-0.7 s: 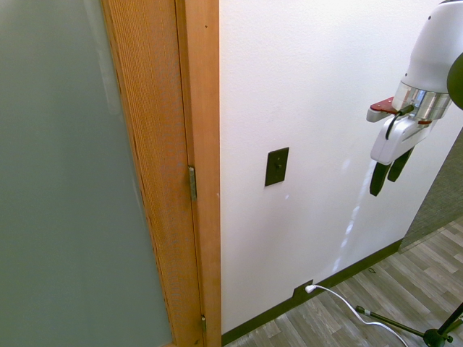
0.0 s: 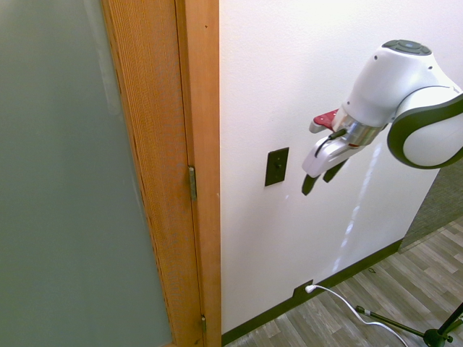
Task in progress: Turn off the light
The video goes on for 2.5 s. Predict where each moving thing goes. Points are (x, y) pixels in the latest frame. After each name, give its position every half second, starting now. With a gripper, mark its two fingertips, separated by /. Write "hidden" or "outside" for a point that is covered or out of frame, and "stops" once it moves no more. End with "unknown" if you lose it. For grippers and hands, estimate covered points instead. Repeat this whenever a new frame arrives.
robot gripper: (305, 194)/(326, 181) (293, 186)/(310, 177) (282, 178)/(295, 173) (273, 173)/(283, 170) (272, 175)/(282, 173) (271, 178)/(281, 176)

